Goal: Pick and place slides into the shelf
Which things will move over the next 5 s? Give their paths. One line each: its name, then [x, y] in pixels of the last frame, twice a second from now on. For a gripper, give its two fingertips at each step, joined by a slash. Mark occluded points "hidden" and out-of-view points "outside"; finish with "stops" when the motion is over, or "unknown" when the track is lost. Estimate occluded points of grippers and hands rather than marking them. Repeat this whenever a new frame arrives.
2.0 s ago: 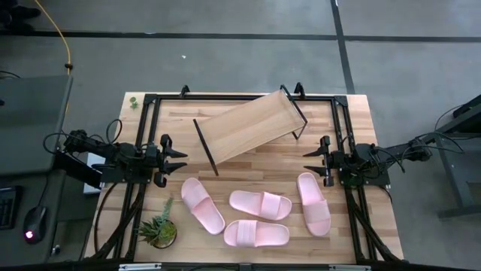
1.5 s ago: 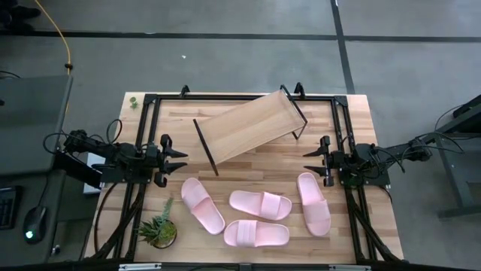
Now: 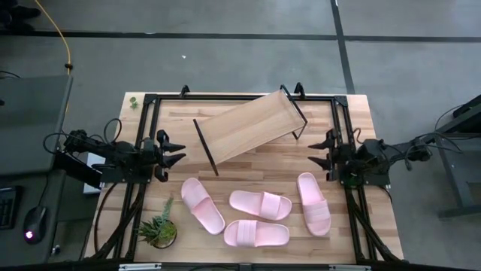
robot's left gripper: [185, 148]/[186, 154] [179, 141]/[180, 147] [175, 134]/[176, 141] [190, 145]/[189, 152] [198, 149]/[198, 156] stops
robot's right gripper: [307, 157]/[307, 147] [315, 153]/[314, 144] [315, 147]/[314, 137] [310, 140]/[310, 129] [309, 140]/[310, 129] [301, 141]/[301, 130] [285, 154]/[285, 145] [281, 175]/[280, 168] [284, 185]/[285, 178] [281, 194]/[284, 187] [283, 201]/[287, 194]

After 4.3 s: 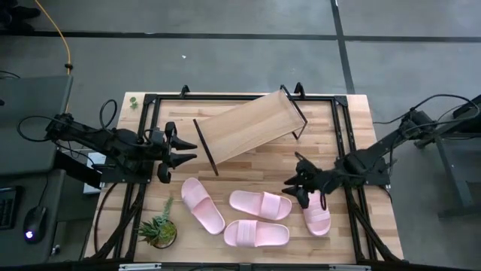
pink slide sandal: [260, 205] [260, 205] [260, 205] [260, 205] [260, 205] [260, 205] [259, 204] [258, 203] [258, 202] [258, 196] [262, 188]
robot's right gripper: [282, 191]/[284, 184] [282, 200]/[285, 193] [285, 202]/[289, 196] [284, 204]/[287, 200] [281, 205]/[285, 201] [273, 211]/[276, 206] [270, 205]/[274, 200] [271, 202]/[272, 200] [272, 201]/[272, 201] [270, 198]/[270, 198] [278, 186]/[278, 186]

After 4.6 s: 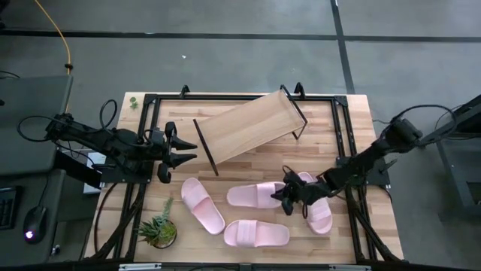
pink slide sandal: [259, 195] [263, 186] [268, 178] [274, 164] [267, 168] [259, 165] [251, 161] [245, 159] [243, 160] [241, 161] [239, 157]
robot's left gripper: [198, 148]/[197, 155] [198, 149]/[198, 156] [200, 151]/[200, 158] [204, 153]/[204, 161] [204, 161]/[203, 169] [205, 164]/[203, 172] [208, 165]/[206, 172] [210, 163]/[209, 171] [210, 161]/[210, 168] [211, 160]/[209, 171] [217, 160]/[216, 173]
robot's right gripper: [271, 195]/[271, 195] [279, 185]/[279, 185] [283, 179]/[283, 179] [290, 168]/[290, 168] [281, 170]/[281, 170] [267, 166]/[267, 166] [263, 160]/[263, 160] [261, 163]/[261, 163] [261, 165]/[261, 165] [259, 164]/[259, 164] [257, 158]/[257, 158]

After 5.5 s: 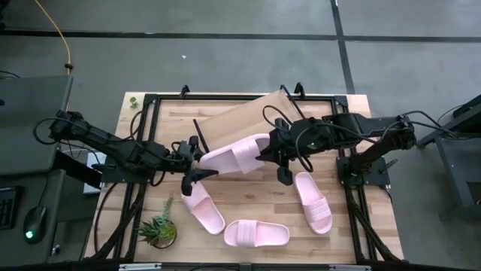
pink slide sandal: [238, 154] [238, 154] [238, 153] [240, 147] [241, 149] [242, 154] [241, 147] [239, 131] [242, 120] [258, 126] [260, 122]
robot's left gripper: [220, 162]/[219, 172] [219, 162]/[219, 165] [219, 161]/[219, 164] [219, 158]/[219, 164] [219, 159]/[219, 163] [219, 159]/[219, 162] [219, 153]/[219, 156] [216, 141]/[217, 144] [222, 131]/[223, 134] [236, 134]/[237, 137] [237, 131]/[238, 135]
robot's right gripper: [256, 158]/[256, 158] [256, 157]/[256, 157] [258, 154]/[258, 154] [262, 147]/[262, 147] [262, 148]/[263, 140] [266, 144]/[268, 134] [272, 139]/[275, 129] [270, 136]/[274, 127] [267, 135]/[274, 127] [262, 139]/[271, 131] [256, 142]/[264, 134]

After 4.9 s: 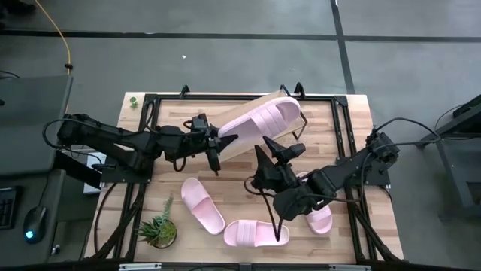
pink slide sandal: [260, 123] [259, 120] [257, 115] [256, 112] [255, 111] [254, 110] [255, 111] [273, 109] [274, 113] [278, 117] [278, 123]
robot's left gripper: [236, 131]/[238, 135] [237, 131]/[238, 135] [237, 131]/[238, 134] [236, 131]/[238, 134] [237, 131]/[238, 135] [237, 132]/[238, 136] [237, 134]/[239, 138] [238, 136]/[240, 149] [235, 135]/[236, 151] [223, 155]/[220, 170] [216, 163]/[214, 175]
robot's right gripper: [256, 143]/[264, 136] [255, 135]/[262, 128] [256, 125]/[261, 119] [263, 115]/[268, 109] [263, 113]/[268, 107] [266, 109]/[266, 108] [268, 108]/[268, 108] [272, 106]/[272, 106] [277, 105]/[277, 105] [285, 107]/[285, 107] [279, 110]/[279, 110]

